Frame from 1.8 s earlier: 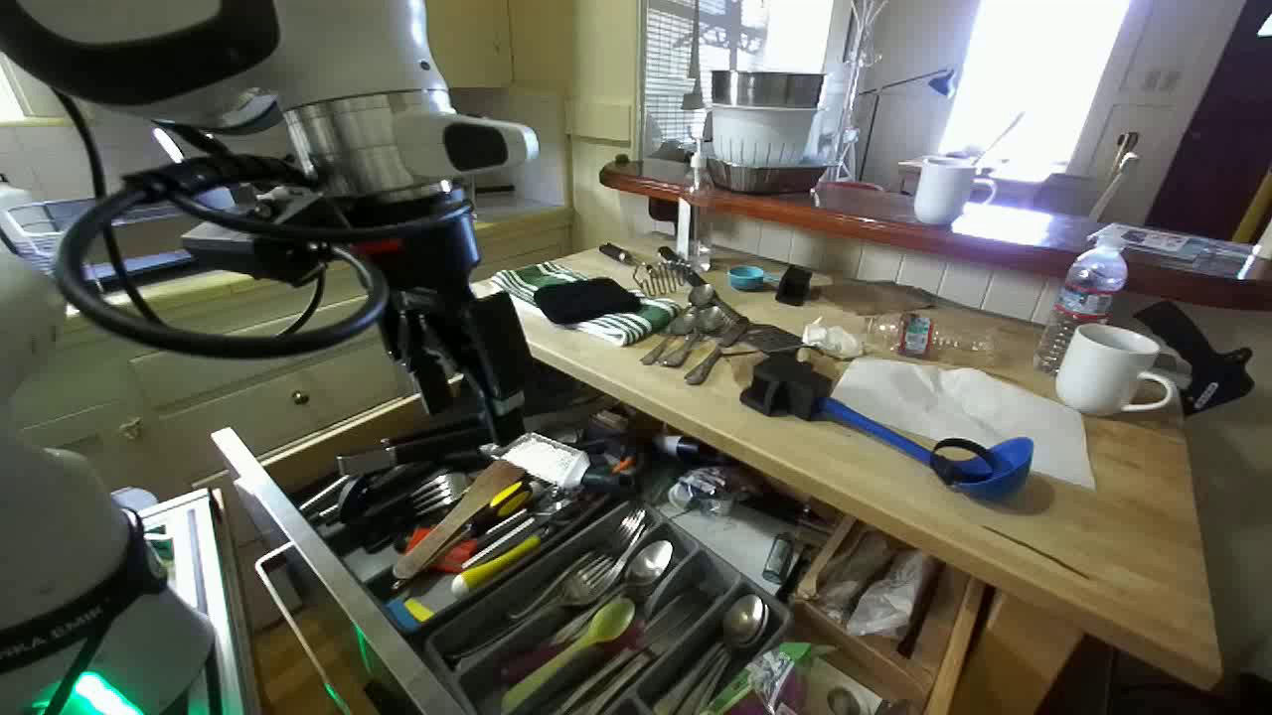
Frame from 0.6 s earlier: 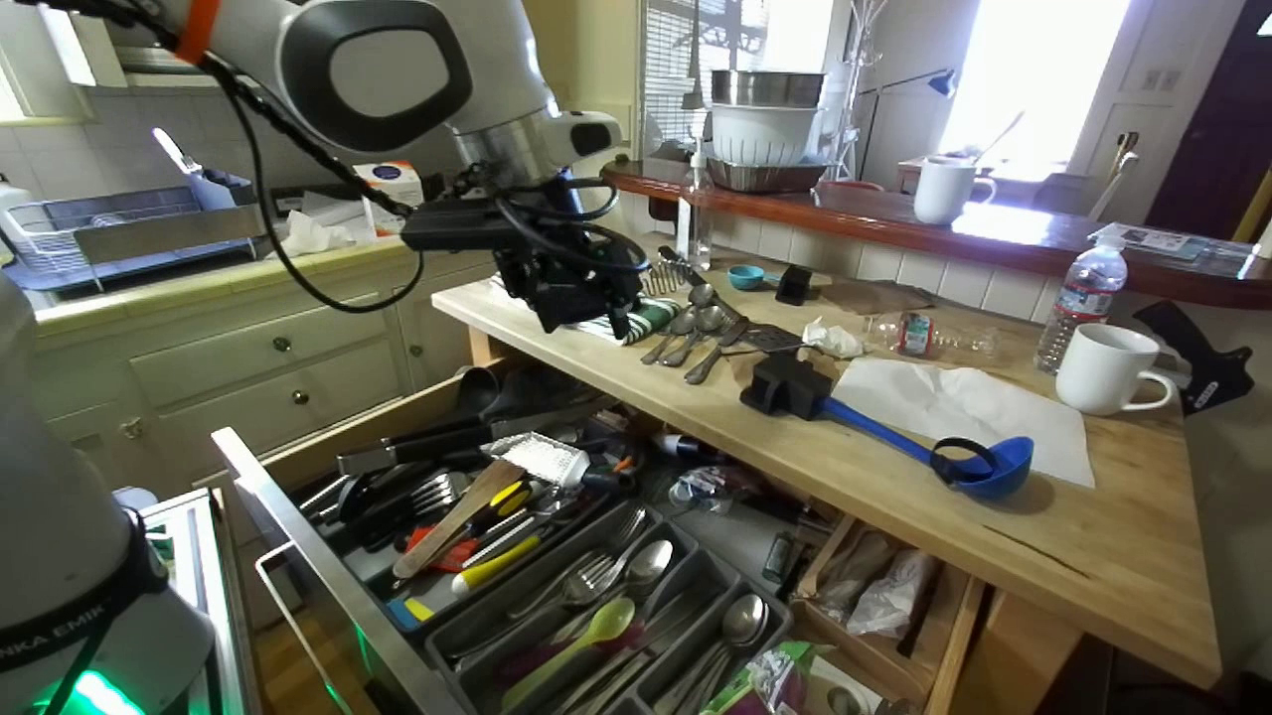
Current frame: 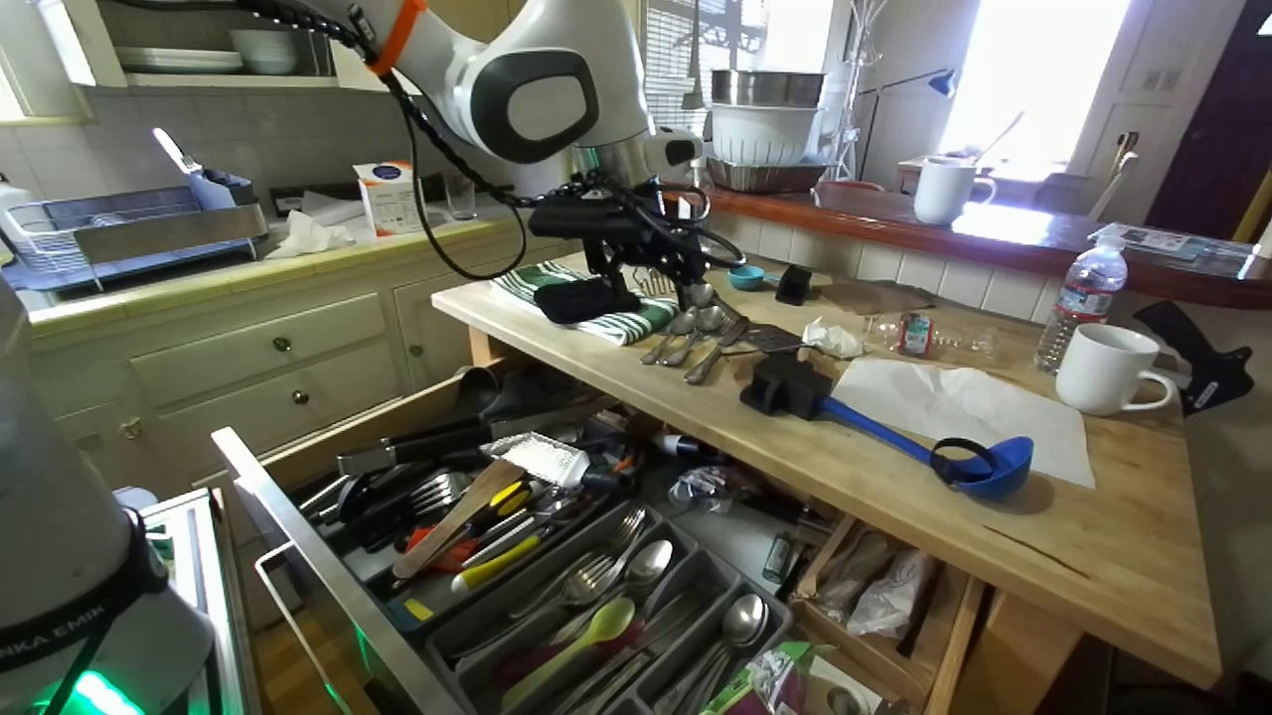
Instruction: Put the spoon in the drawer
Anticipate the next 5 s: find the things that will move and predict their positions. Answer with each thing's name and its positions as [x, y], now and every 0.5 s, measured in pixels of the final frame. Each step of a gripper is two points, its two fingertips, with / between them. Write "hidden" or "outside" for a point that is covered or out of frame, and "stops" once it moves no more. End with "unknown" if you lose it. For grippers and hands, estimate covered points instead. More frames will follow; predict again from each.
gripper: [684, 308]/[625, 303] [713, 306]/[659, 304] [721, 306]/[667, 304] [712, 315]/[660, 312] [711, 327]/[685, 326] [708, 326]/[690, 325] stops

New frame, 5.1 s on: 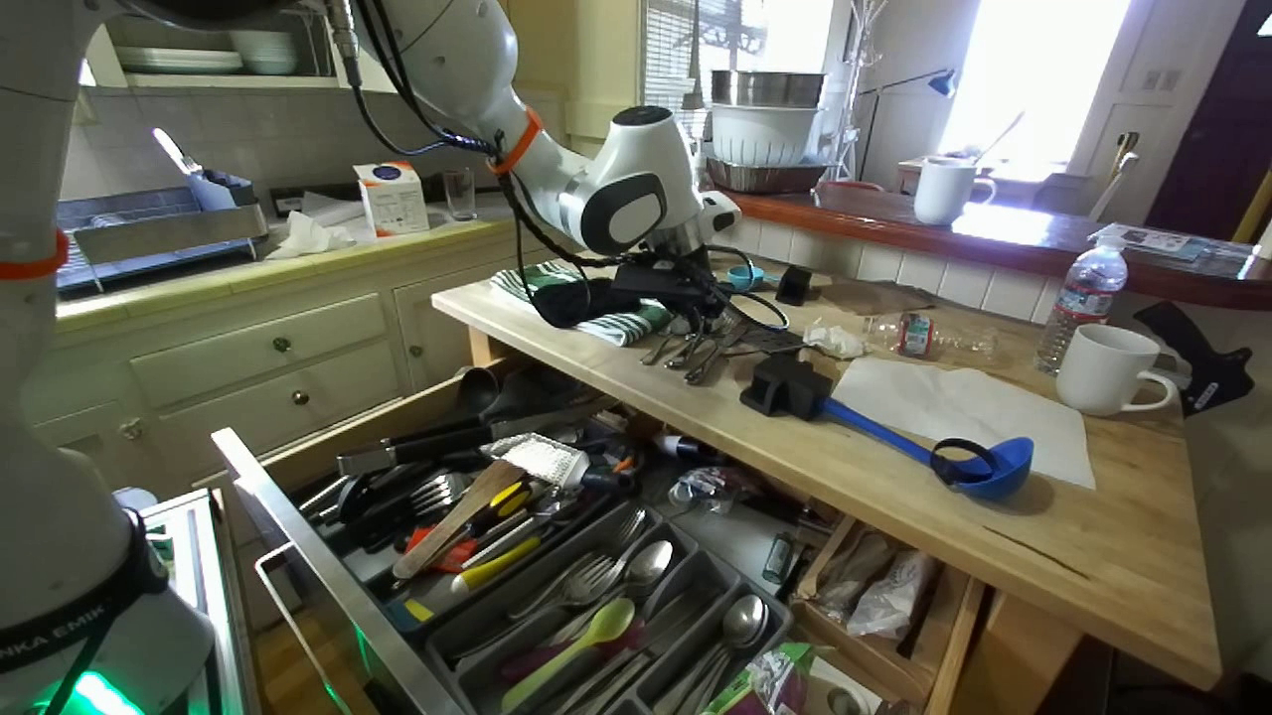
metal spoon: [690, 336] [683, 321] [676, 274] [651, 308] [604, 451] [600, 443] [593, 494] [614, 508] [614, 532] [614, 547] [611, 544]
gripper: [707, 331]/[696, 330] [704, 329]/[700, 329] [697, 266]/[693, 265] [660, 302]/[655, 301] [620, 440]/[615, 437] [619, 430]/[614, 427] [617, 486]/[612, 483] [634, 489]/[629, 486] [622, 520]/[617, 516] [618, 536]/[613, 532] [618, 530]/[613, 526]

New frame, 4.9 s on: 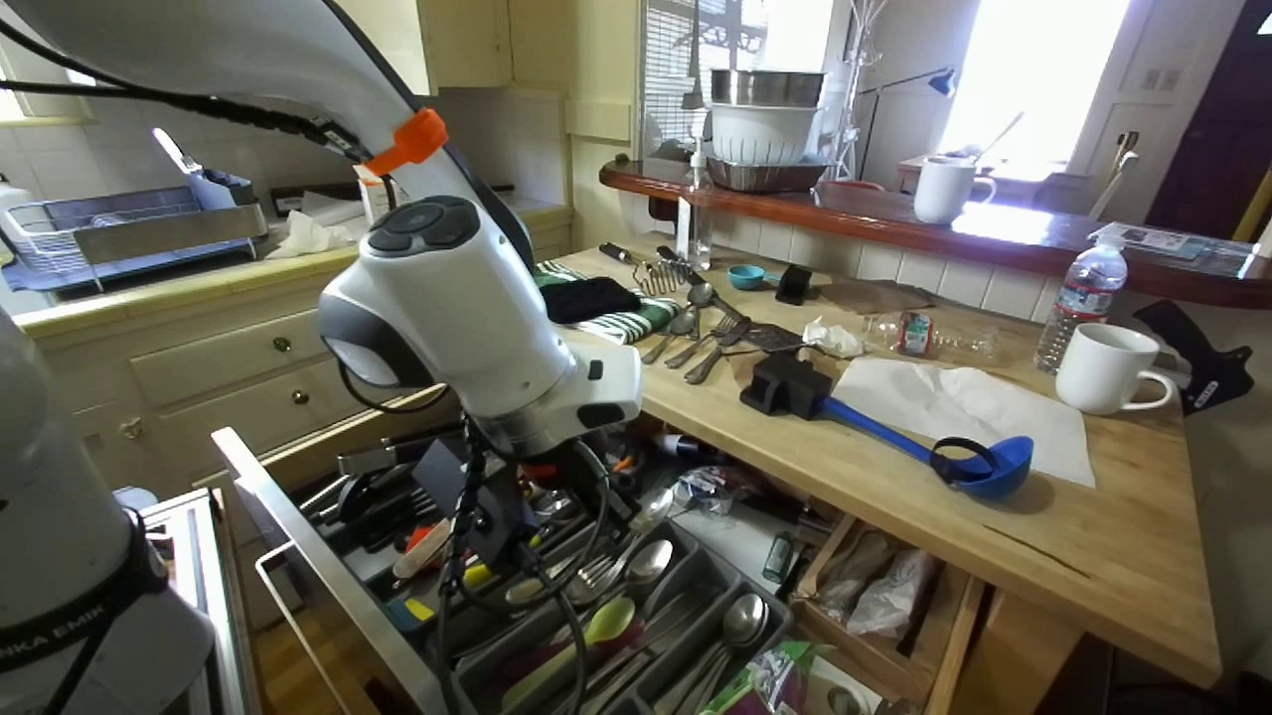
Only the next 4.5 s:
metal spoon: [612, 544] [608, 545] [604, 548] [603, 565] [603, 581] [602, 593] [601, 590] [600, 588] [580, 591] [560, 594]
gripper: [619, 533]/[614, 529] [616, 523]/[612, 519] [615, 535]/[611, 531] [628, 547]/[623, 544] [634, 574]/[630, 570] [632, 589]/[627, 585] [631, 586]/[626, 582] [628, 584]/[623, 580] [638, 585]/[614, 560] [610, 528]/[564, 484]

